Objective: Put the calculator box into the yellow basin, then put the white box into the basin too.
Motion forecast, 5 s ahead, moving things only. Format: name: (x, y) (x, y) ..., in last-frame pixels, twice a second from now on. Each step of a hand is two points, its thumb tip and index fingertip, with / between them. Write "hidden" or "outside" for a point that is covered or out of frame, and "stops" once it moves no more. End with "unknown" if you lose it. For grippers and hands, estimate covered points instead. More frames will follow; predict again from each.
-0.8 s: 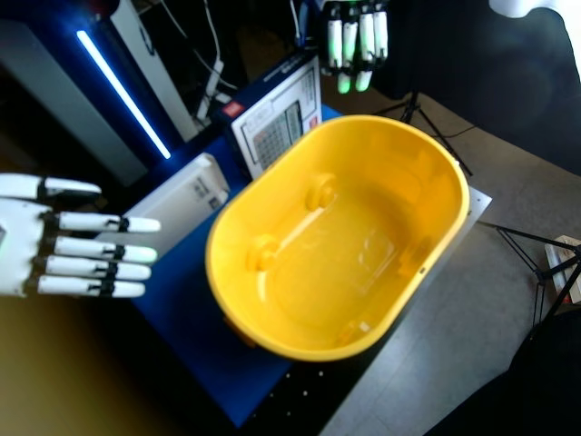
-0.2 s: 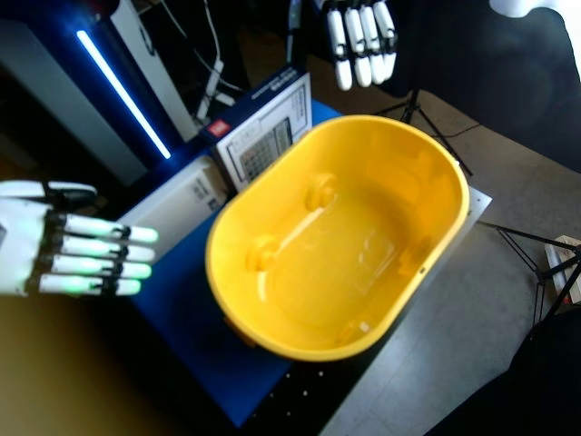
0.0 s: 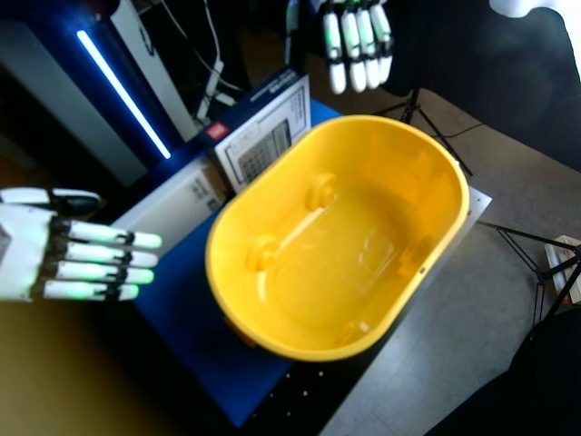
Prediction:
calculator box: (261, 143) (256, 141) (257, 142) (258, 142) (257, 135) (259, 120) (283, 83) (311, 57) (315, 47) (323, 39) (349, 33)
white box: (165, 222) (163, 227) (162, 227) (161, 225) (159, 217) (155, 210) (150, 212) (149, 217) (150, 220) (154, 222) (159, 221)
yellow basin: (337, 238) (337, 238) (337, 238) (337, 238) (337, 238) (337, 238) (337, 238) (341, 240) (353, 245) stops
left robot hand: (99, 201)/(161, 242) (105, 197)/(165, 241) (114, 198)/(174, 241) (122, 199)/(180, 240) (131, 206)/(180, 234) (135, 211)/(177, 230) (128, 214)/(171, 234) (127, 220)/(170, 240) (130, 223)/(174, 244) (133, 224)/(177, 245) (137, 223)/(180, 244)
right robot hand: (288, 64)/(339, 93) (287, 66)/(330, 91) (278, 71)/(319, 110) (272, 75)/(309, 126) (277, 76)/(303, 132) (282, 68)/(302, 127) (299, 38)/(326, 80) (323, 15)/(354, 34) (334, 0)/(366, 5) outside outside

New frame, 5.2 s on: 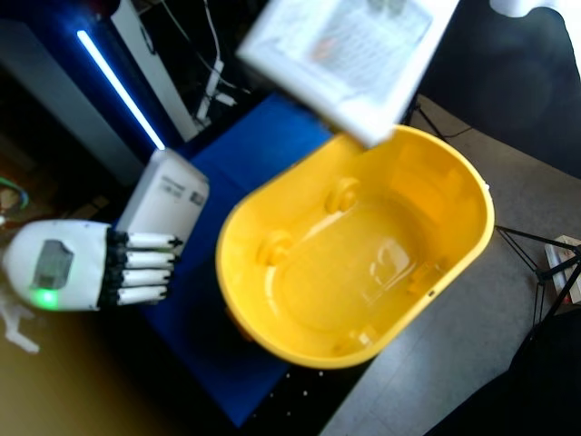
calculator box: (356, 39) (372, 138) (388, 210) (348, 219) (347, 227) (367, 220) (387, 213) (399, 209) stops
white box: (159, 219) (163, 213) (164, 210) (116, 234) (56, 282) (71, 261) (86, 240) (126, 198) (203, 152) (279, 175) (335, 291)
left robot hand: (138, 222)/(182, 243) (143, 208)/(187, 227) (140, 203)/(185, 221) (83, 223)/(126, 246) (8, 271)/(50, 304) (12, 242)/(61, 278) (16, 213)/(73, 252) (67, 161)/(123, 195) (168, 107)/(220, 137) (222, 108)/(279, 116) (213, 123)/(253, 0)
right robot hand: outside (398, 56)/(442, 72) (376, 91)/(514, 60) (389, 80)/(540, 47) (402, 68)/(543, 53) (399, 73)/(536, 57) (397, 78)/(528, 62) (395, 78)/(526, 60) (393, 74)/(530, 51) (393, 72)/(530, 47) (389, 74)/(508, 58)

